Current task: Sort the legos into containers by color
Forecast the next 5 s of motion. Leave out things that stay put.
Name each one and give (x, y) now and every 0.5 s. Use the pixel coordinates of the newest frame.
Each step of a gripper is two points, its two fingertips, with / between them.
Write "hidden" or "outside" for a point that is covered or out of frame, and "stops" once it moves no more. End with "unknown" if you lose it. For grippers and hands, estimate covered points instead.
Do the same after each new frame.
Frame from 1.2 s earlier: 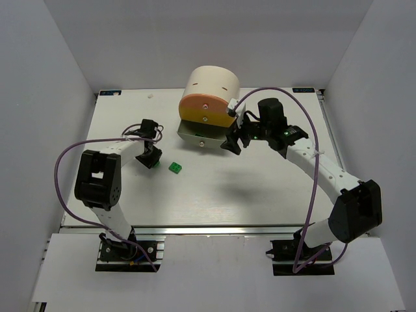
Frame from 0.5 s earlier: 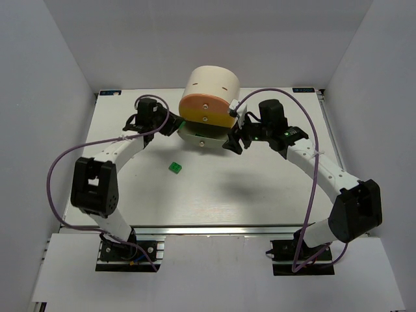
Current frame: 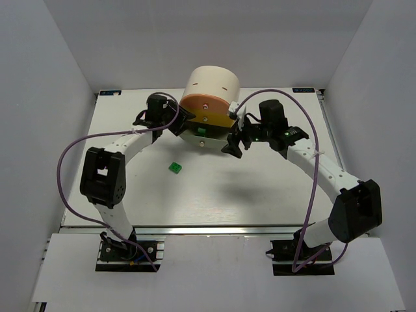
green lego brick: (176, 168) (176, 168) hidden hidden (174, 167) (175, 150) (187, 136) (197, 135) (206, 134) stops
robot's left gripper: (188, 126)/(194, 116) (165, 121)/(173, 112) (124, 156)/(134, 142) (118, 171)/(128, 155) (118, 173)/(128, 157) (122, 172)/(132, 156) (134, 168)/(143, 153) (138, 168)/(148, 153) (140, 166)/(149, 152) (158, 160)/(158, 160) (159, 161)/(161, 158)
robot's right gripper: (221, 150)/(228, 132) (202, 169)/(202, 153) (178, 182)/(184, 166) (175, 175)/(185, 162) (176, 171)/(181, 164) (178, 164)/(180, 157) (210, 133)/(214, 127) (215, 134)/(219, 128) (216, 138)/(221, 129) (216, 130)/(216, 130) (213, 152)/(213, 152)

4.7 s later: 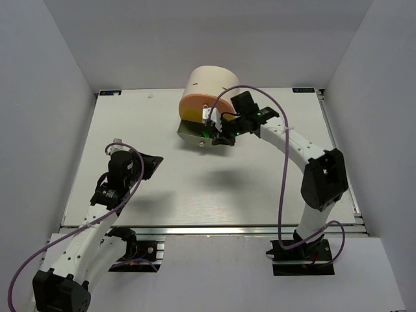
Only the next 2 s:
robot's left gripper: (161, 158)/(161, 158) (158, 165)/(162, 157) (154, 168)/(160, 157) (154, 168)/(160, 157) (153, 162)/(162, 150)
robot's right gripper: (212, 143)/(212, 143) (211, 144)/(211, 144) (212, 133)/(212, 133) (214, 134)/(214, 134) (205, 154)/(213, 137)

